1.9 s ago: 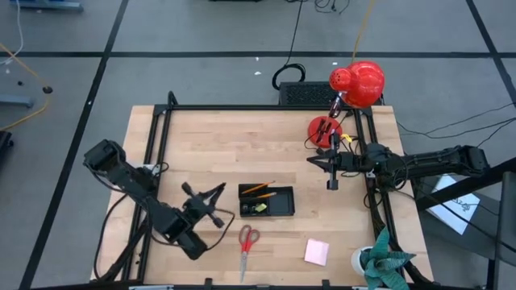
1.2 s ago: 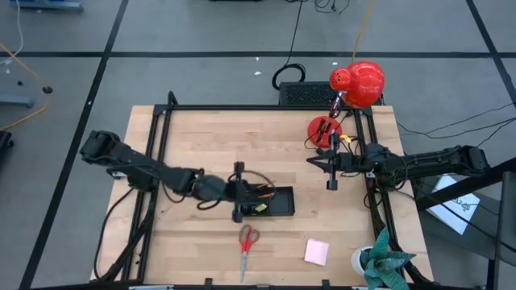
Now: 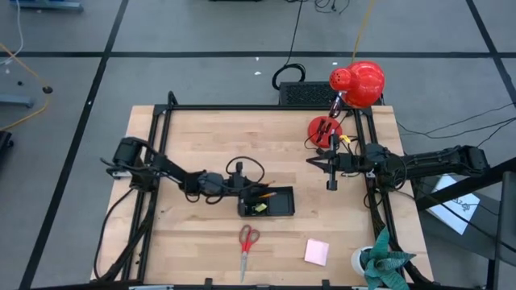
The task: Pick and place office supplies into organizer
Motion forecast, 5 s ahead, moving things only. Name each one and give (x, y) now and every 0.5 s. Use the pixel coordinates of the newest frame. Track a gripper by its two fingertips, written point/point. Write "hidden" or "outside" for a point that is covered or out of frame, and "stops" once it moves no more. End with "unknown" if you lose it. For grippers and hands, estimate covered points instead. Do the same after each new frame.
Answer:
red-handled scissors: (247, 250) (247, 250) (247, 250) (247, 250) (247, 250) (247, 250) (245, 250) (243, 250) (241, 252) (242, 254) (257, 236)
robot's left gripper: (264, 187)/(264, 189) (264, 186)/(264, 188) (263, 183)/(264, 192) (253, 180)/(254, 188) (253, 218)/(253, 218) (251, 227)/(253, 234) (245, 228)/(247, 233) (243, 228)/(245, 233) (245, 231)/(246, 234) (257, 243)/(257, 244) (277, 230)/(277, 231)

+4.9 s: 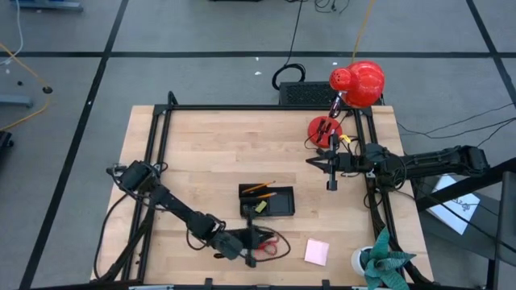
red-handled scissors: (255, 248) (265, 189) (265, 171) (260, 173) (257, 174) (259, 179) (257, 183) stops
robot's left gripper: (273, 236)/(273, 237) (270, 174)/(270, 174) (269, 153)/(270, 153) (260, 156)/(260, 157) (257, 160)/(257, 160) (262, 163)/(262, 163) (270, 176)/(270, 176) (266, 179)/(266, 179) (234, 206)/(234, 206) (224, 213)/(224, 213) (227, 202)/(227, 203)
robot's right gripper: (307, 160)/(307, 160) (307, 160)/(307, 160) (307, 160)/(307, 160) (307, 160)/(307, 160) (307, 160)/(307, 160) (307, 160)/(307, 160) (307, 160)/(307, 160) (307, 160)/(307, 160) (309, 169)/(309, 169) (308, 178)/(308, 178) (317, 216)/(314, 208)

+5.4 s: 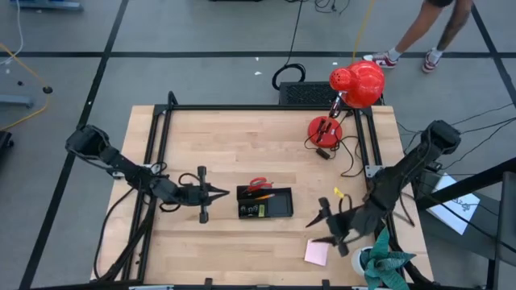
pink sticky note pad: (317, 252) (317, 252) (317, 252) (316, 251) (317, 250) (318, 245) (318, 242) (320, 237) (324, 229) stops
robot's right gripper: (313, 240)/(308, 227) (301, 249)/(298, 234) (304, 273)/(301, 258) (315, 274)/(314, 259) (321, 266)/(322, 253) (322, 255)/(323, 242) (321, 250)/(322, 243) (326, 240)/(326, 240) (322, 238)/(322, 238) (320, 246)/(321, 239) (327, 241)/(329, 228)

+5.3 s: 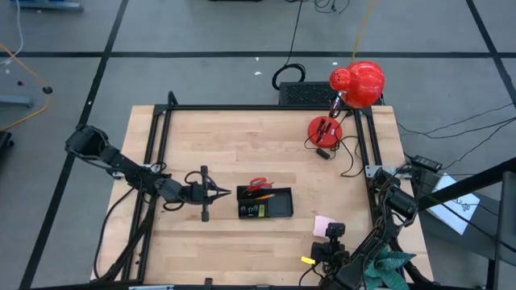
pink sticky note pad: (325, 227) (325, 227) (327, 223) (332, 209) (337, 194) (339, 188) hidden hidden hidden hidden (314, 220)
thin pink sticky note: hidden hidden hidden hidden (327, 225) (327, 226) (328, 230) (329, 235) (331, 239) stops
robot's right gripper: (326, 241)/(328, 228) (329, 235)/(330, 228) (331, 225)/(331, 225) (316, 227)/(316, 227) (327, 209)/(328, 205) (332, 191)/(333, 191) (338, 191)/(338, 191) (328, 211)/(328, 211) (314, 227)/(314, 227) (310, 228)/(311, 222) (321, 231)/(315, 213)

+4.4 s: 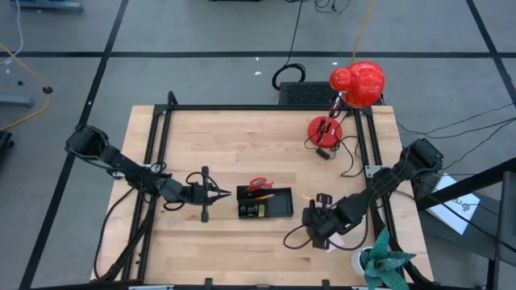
pink sticky note pad: hidden (314, 220) (314, 221) (317, 222) (314, 222) (312, 221) (301, 213) (291, 205) (280, 197) (277, 201) (275, 204)
robot's right gripper: (312, 225)/(313, 222) (319, 232)/(315, 215) (320, 225)/(311, 208) (322, 223)/(313, 208) (322, 225)/(313, 209) (319, 219)/(317, 216) (309, 212)/(309, 212) (288, 204)/(288, 203) (284, 202)/(284, 201) (280, 201)/(280, 197) (279, 203)/(278, 190)

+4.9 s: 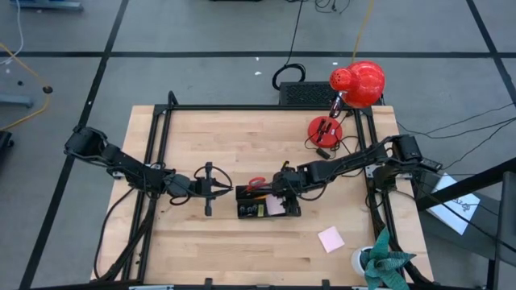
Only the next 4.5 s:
robot's right gripper: (280, 205)/(279, 192) (277, 204)/(277, 201) (278, 202)/(278, 201) (279, 204)/(279, 204) (283, 203)/(283, 203) (279, 202)/(279, 202) (286, 201)/(286, 201) stops

